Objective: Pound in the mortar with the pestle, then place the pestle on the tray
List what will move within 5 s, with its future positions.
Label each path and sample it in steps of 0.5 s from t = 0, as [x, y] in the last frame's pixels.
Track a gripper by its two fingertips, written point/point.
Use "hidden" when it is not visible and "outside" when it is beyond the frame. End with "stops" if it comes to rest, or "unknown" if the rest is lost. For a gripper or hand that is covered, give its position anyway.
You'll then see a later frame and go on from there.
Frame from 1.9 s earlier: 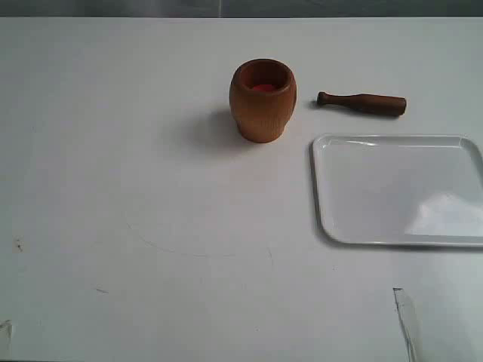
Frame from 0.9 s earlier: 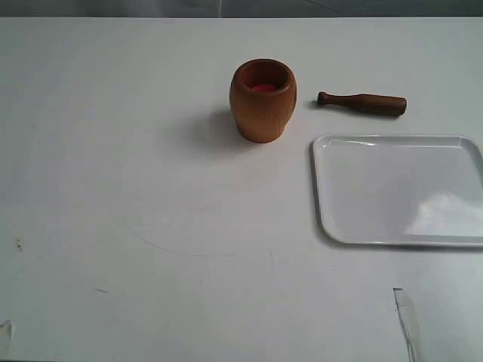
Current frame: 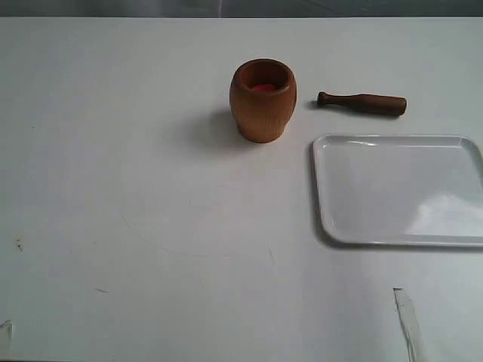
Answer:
brown wooden pestle: [363, 104] [363, 104] [363, 104] [363, 104] [363, 104] [342, 82] [316, 55] [290, 27] hidden [364, 10] [356, 29]
robot's right gripper: outside [404, 34]/[404, 34] [332, 77]/[332, 77] [333, 107]/[337, 81] [330, 114]/[334, 92] [345, 102]/[348, 93] outside outside outside outside outside

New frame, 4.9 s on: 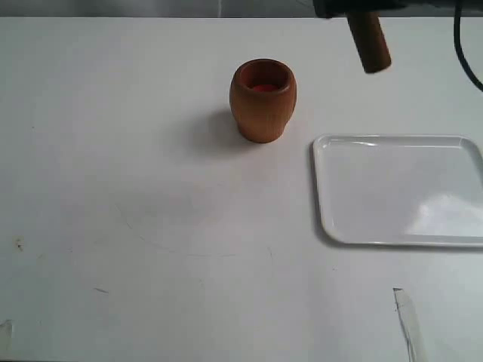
brown wooden pestle: [365, 27] [321, 36] [277, 45] [268, 52] [266, 48] [264, 42] [262, 44] [260, 50] hidden [281, 2] hidden
robot's right gripper: outside outside outside [260, 30]/[272, 27] outside [249, 22]/[260, 19] outside [245, 31]/[256, 26] outside outside [243, 28]/[254, 24]

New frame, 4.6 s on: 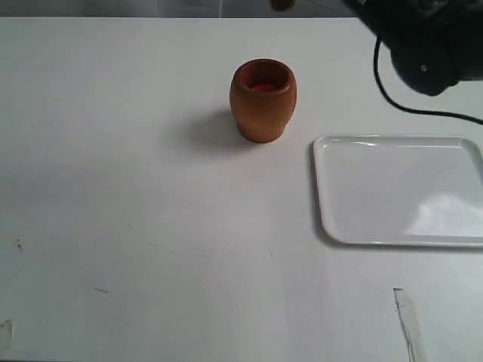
brown wooden pestle: [281, 2] hidden hidden hidden [389, 155] [379, 185] [366, 187] [358, 189] stops
robot's right gripper: outside [243, 28]/[254, 24] outside outside [358, 129]/[368, 120] [340, 165]/[350, 156] [332, 168]/[343, 160] [338, 121]/[367, 102] [468, 25]/[469, 25] [424, 176]/[424, 176] [448, 160]/[448, 160]

